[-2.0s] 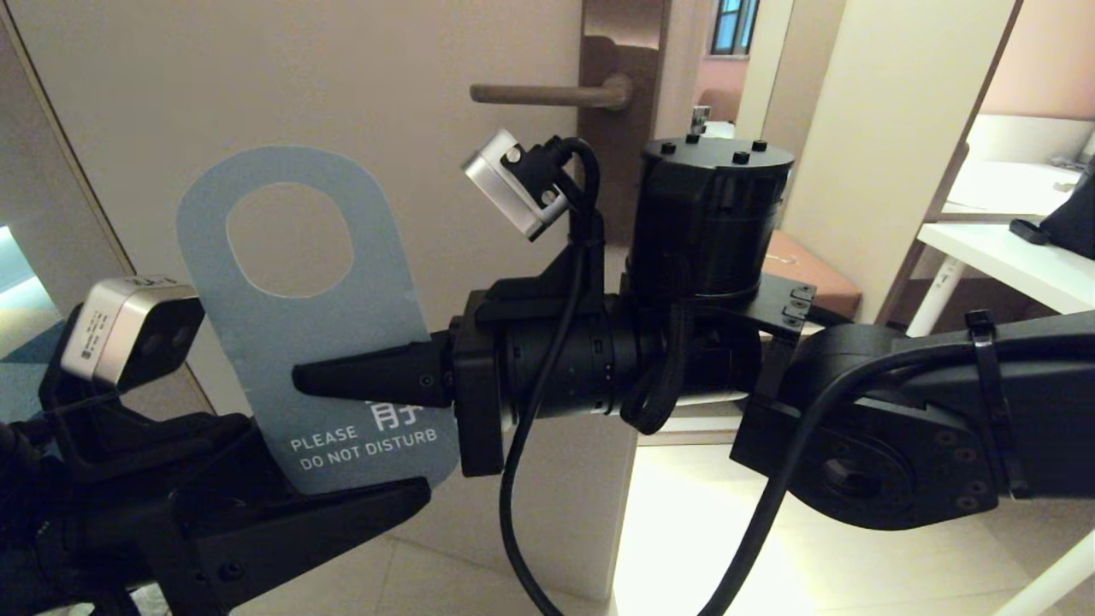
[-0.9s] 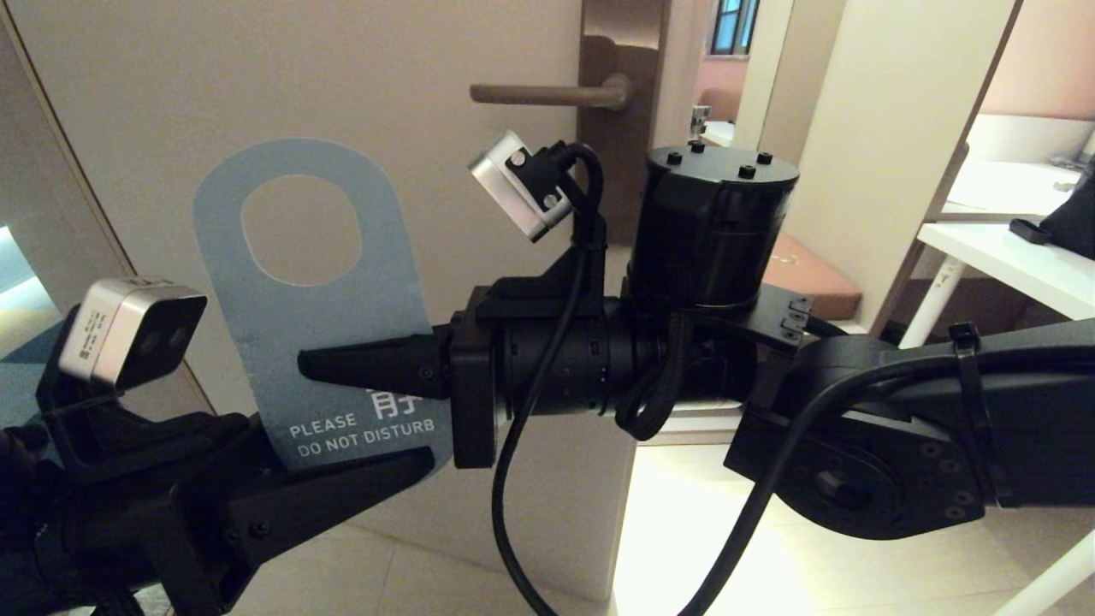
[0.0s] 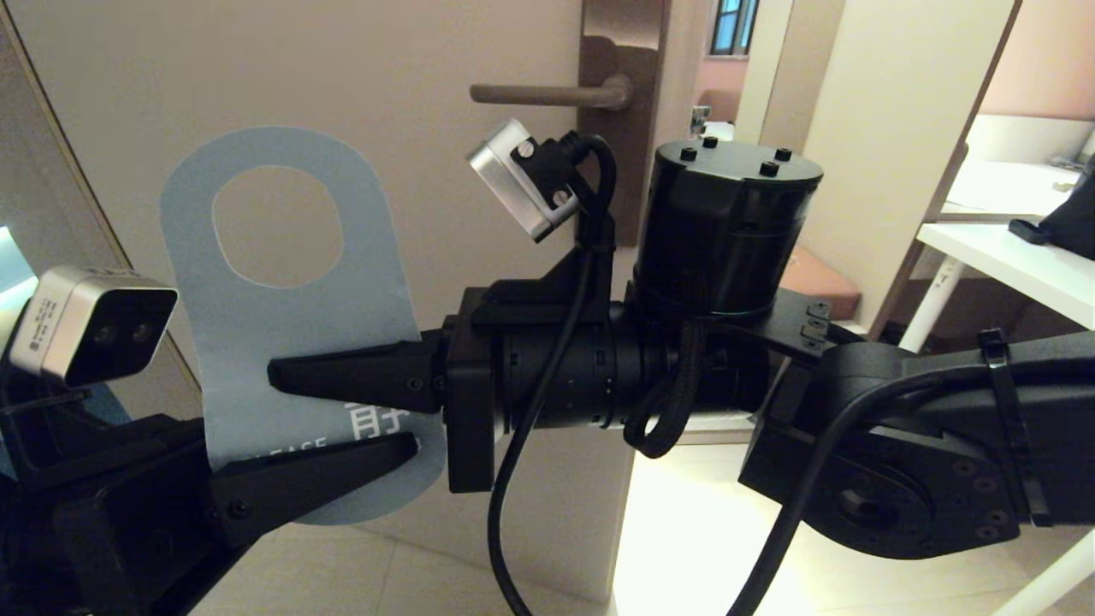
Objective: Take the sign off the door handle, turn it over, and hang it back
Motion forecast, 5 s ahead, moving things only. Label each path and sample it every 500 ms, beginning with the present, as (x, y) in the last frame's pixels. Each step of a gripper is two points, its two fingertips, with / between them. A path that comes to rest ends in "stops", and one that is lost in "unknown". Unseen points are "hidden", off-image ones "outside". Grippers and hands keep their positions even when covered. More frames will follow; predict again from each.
blue and white door hanger sign: (305, 327) (305, 335) (271, 342) (235, 350) (193, 357) (140, 362) (84, 355) (52, 422) (55, 441) (59, 461) (76, 437)
robot's left gripper: (422, 444)/(418, 455) (421, 450)/(416, 463) (419, 450)/(414, 463) (405, 477)/(399, 491) (377, 469)/(371, 482) (338, 478)/(328, 494) (289, 451)/(277, 467) (264, 492)/(252, 514) (243, 524)/(231, 547) (222, 548)/(210, 571) (229, 506)/(226, 522)
robot's right gripper: (289, 365)/(292, 362) (293, 370)/(297, 368) (261, 412)/(324, 357) (267, 418)/(359, 336) (373, 407)/(448, 317) (599, 292)/(627, 259) (736, 274)/(738, 273) (936, 308)/(939, 307) outside outside outside

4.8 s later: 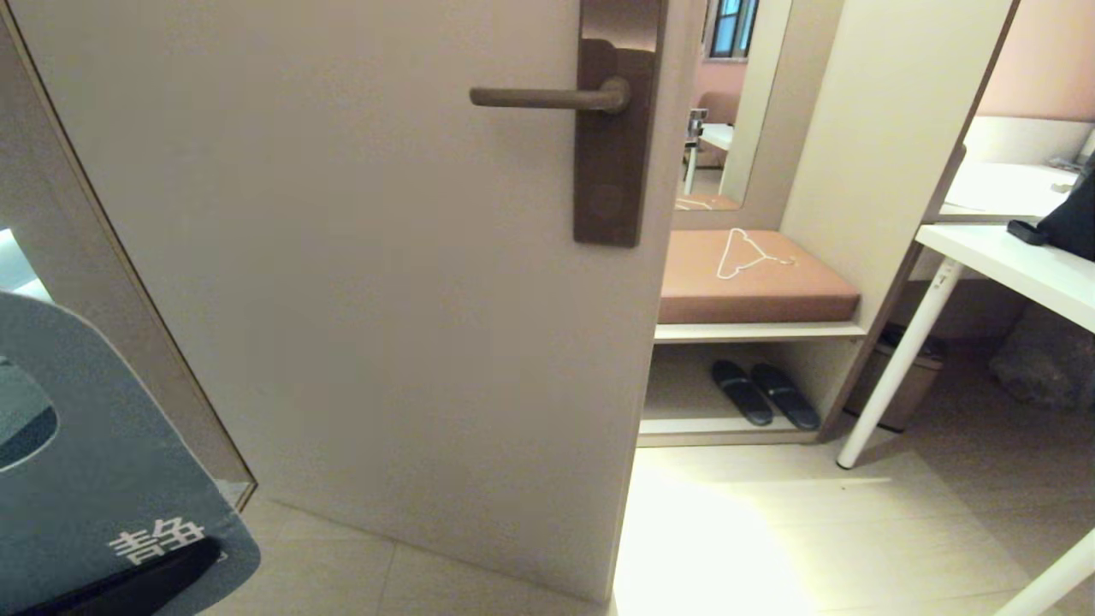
blue and white door hanger sign: (62, 472) (97, 384) (132, 296) (170, 212) (257, 179) (343, 146) (400, 126) (411, 124) (425, 125) (439, 125) (452, 129)
robot's left gripper: (228, 520)/(223, 537) (240, 474)/(238, 488) (237, 363)/(239, 368) (278, 298)/(284, 301) (324, 223)/(332, 223) (395, 190)/(404, 189) (416, 195)/(425, 195) (421, 187)/(430, 187) (434, 184)/(444, 183) (452, 187)/(462, 186) (471, 193)/(481, 193)

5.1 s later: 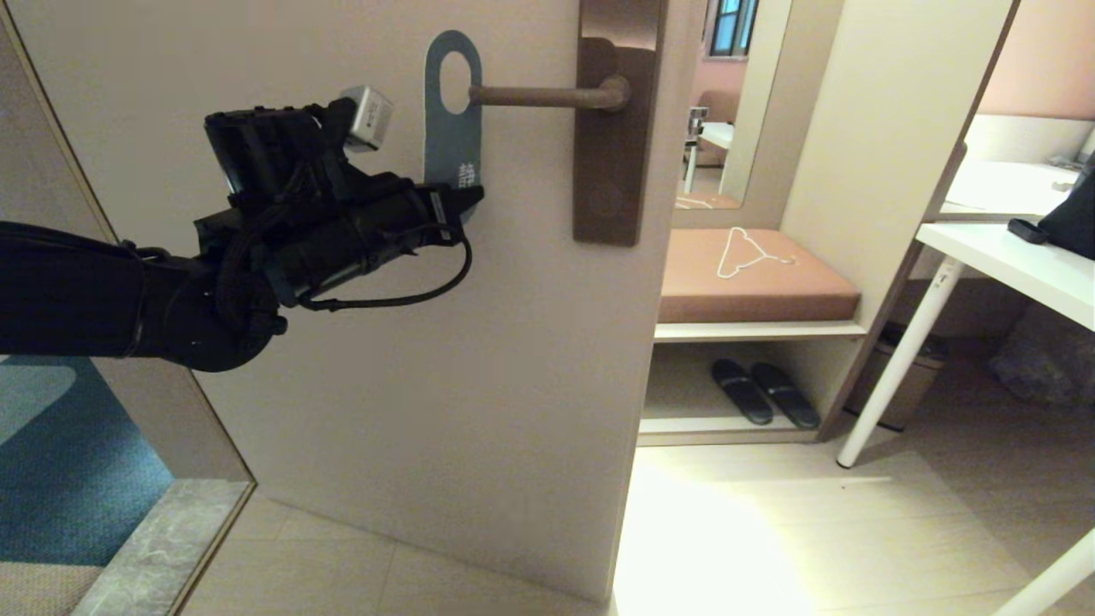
blue and white door hanger sign: (453, 130) (483, 140) (513, 142) (539, 142) (551, 141) (552, 158) (556, 165) stops
robot's left gripper: (472, 194)/(482, 194) (484, 198)/(494, 198) (510, 201)/(521, 201) (537, 206)/(548, 206) (551, 208)/(563, 209) (539, 207)/(575, 211) (539, 219)/(610, 227) (502, 227)/(587, 238) (464, 201)/(520, 203) (501, 221)/(502, 222) (525, 196)/(527, 196)

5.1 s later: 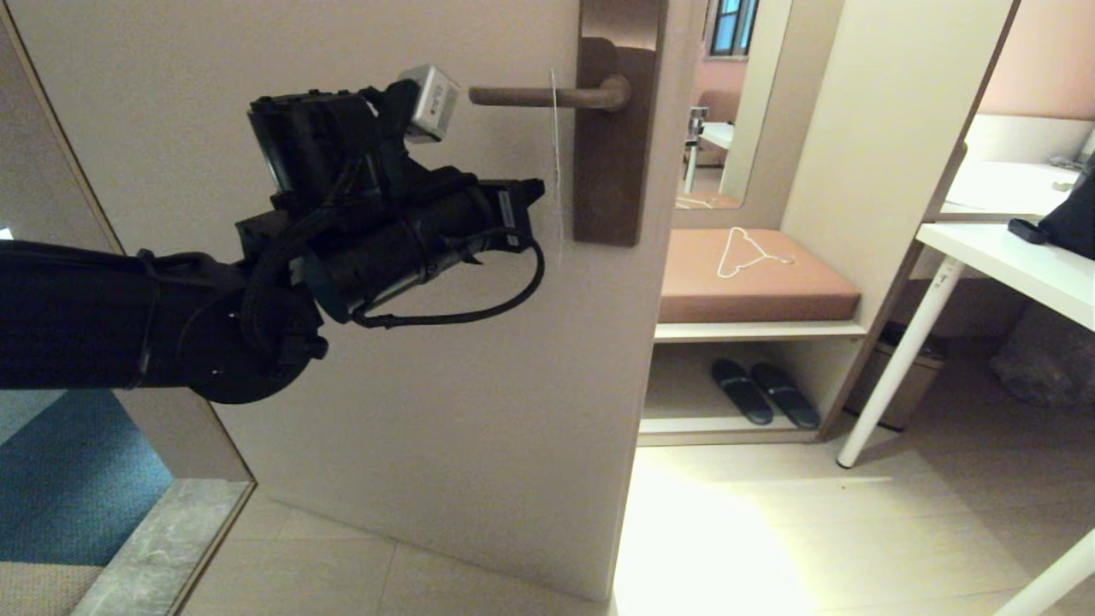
blue and white door hanger sign: (558, 166) (599, 166) stops
robot's left gripper: (541, 190)/(542, 190) (616, 204)/(618, 204) (630, 205)/(632, 206) (638, 203)/(639, 203) (607, 249)/(609, 249) (470, 268)/(472, 268) (321, 288)/(323, 289) (217, 358)/(219, 358) (82, 456)/(85, 456) (30, 556)/(32, 556) outside

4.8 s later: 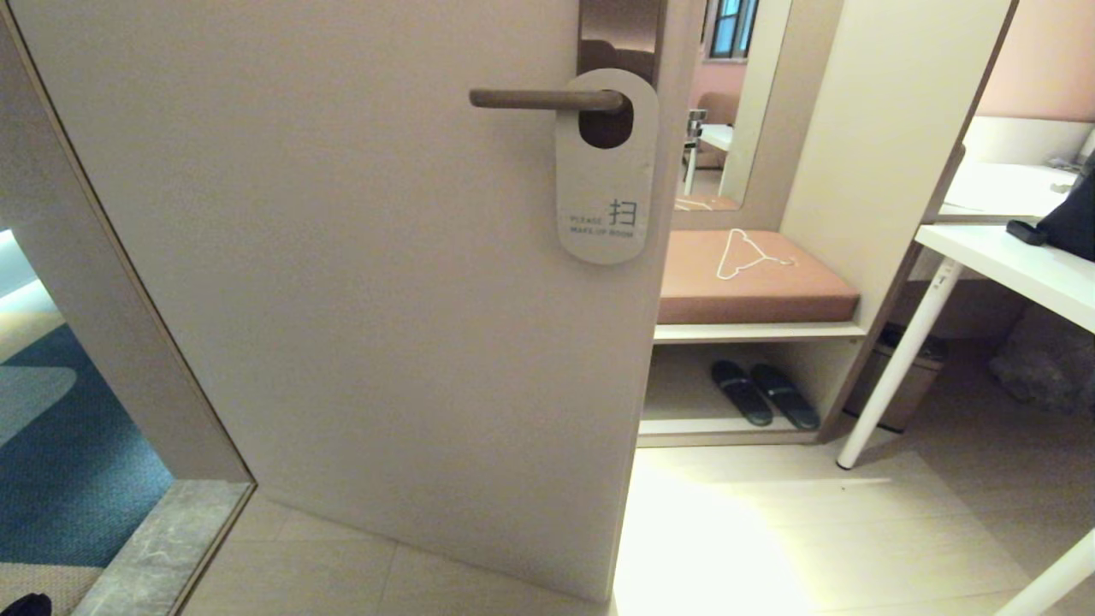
robot's left gripper: (34, 609)/(37, 609) outside outside stops
robot's right gripper: outside outside outside outside outside outside outside outside outside outside (1063, 288)/(1065, 288)

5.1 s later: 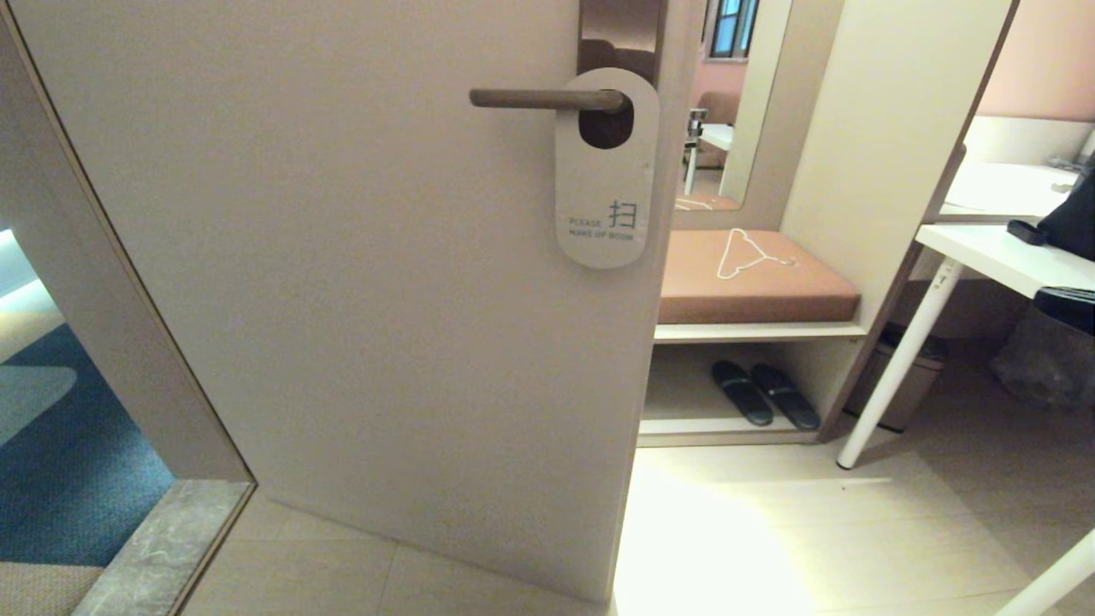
robot's right gripper: (1034, 288)/(1036, 287) (896, 276)/(897, 275) (810, 242)/(836, 219) (761, 273)/(807, 227) (707, 279)/(743, 217) (668, 266)/(705, 207) (643, 248)/(680, 194) (630, 246)/(662, 193) (617, 254)/(647, 201) (609, 263)/(638, 209) (598, 264)/(627, 209)

